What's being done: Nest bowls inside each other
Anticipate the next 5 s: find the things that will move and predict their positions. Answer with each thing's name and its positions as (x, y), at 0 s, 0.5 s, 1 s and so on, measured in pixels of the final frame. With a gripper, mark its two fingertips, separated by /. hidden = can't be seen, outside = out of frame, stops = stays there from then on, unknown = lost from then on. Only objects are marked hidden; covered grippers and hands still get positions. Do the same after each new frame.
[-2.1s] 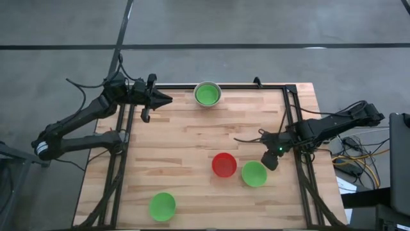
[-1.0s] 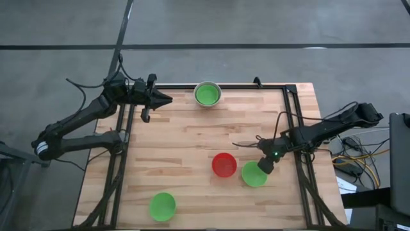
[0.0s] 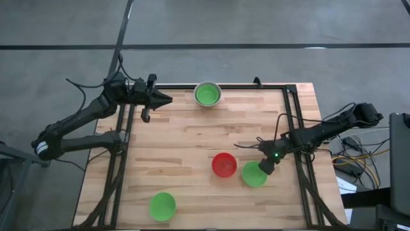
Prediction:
green bowl: (254, 174) (258, 174) (255, 171) (251, 160) (244, 148) (233, 134) (221, 121) (213, 106) (209, 95) (211, 90) (209, 91)
robot's right gripper: (261, 170)/(263, 167) (262, 168)/(262, 168) (258, 165)/(258, 165) (255, 152)/(255, 152) (250, 139)/(250, 139) (242, 128)/(242, 128) (228, 114)/(228, 114) (219, 99)/(219, 99) (216, 91)/(216, 91) (219, 85)/(219, 85) (216, 88)/(216, 88)

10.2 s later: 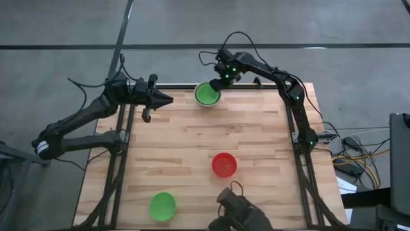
robot's right gripper: (216, 91)/(219, 89) (212, 84)/(214, 82) (210, 80)/(212, 77) (220, 89)/(221, 86) (234, 104)/(235, 99) (247, 120)/(246, 116) (254, 125)/(252, 120) (254, 129)/(252, 124) stops

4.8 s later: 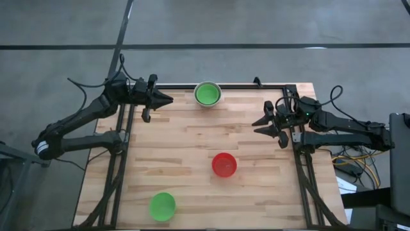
robot's left gripper: (173, 99)/(173, 101) (172, 105)/(171, 106) (167, 110)/(168, 112) (159, 121)/(160, 122) (153, 136)/(153, 138) (156, 150)/(157, 151) (159, 164)/(161, 167) (155, 165)/(157, 171) (153, 175)/(154, 182) (156, 184)/(158, 191) (161, 187)/(163, 194)

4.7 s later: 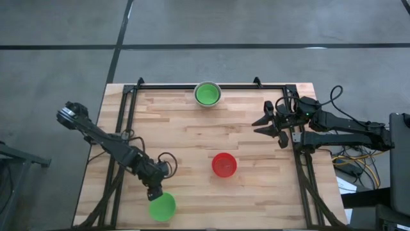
green bowl: (163, 207) (163, 207) (163, 207) (163, 206) (165, 203) (168, 200) (172, 192) (182, 171) (194, 145) (198, 129) (200, 116)
robot's left gripper: (158, 185)/(160, 192) (161, 187)/(163, 194) (161, 187)/(163, 194) (161, 188)/(164, 194) (163, 190)/(164, 192) (164, 191)/(164, 191) (170, 182)/(170, 182) (180, 161)/(180, 161) (190, 136)/(190, 137) (195, 116)/(195, 116) (189, 100)/(189, 100)

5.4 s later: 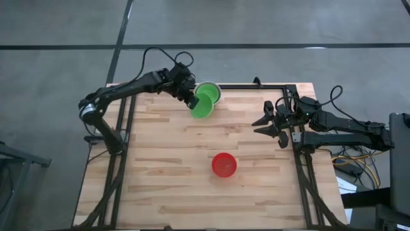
green bowl: (202, 106) (205, 97) (205, 89) (205, 89) (206, 91) stops
robot's left gripper: (195, 99)/(195, 99) (199, 87)/(199, 88) (196, 85)/(196, 85) (195, 86)/(195, 86) (197, 89)/(197, 89) (196, 91)/(196, 91) (196, 91)/(196, 91) (195, 91)/(196, 91) (195, 91)/(197, 91) (194, 91)/(198, 90) (200, 88)/(204, 88)

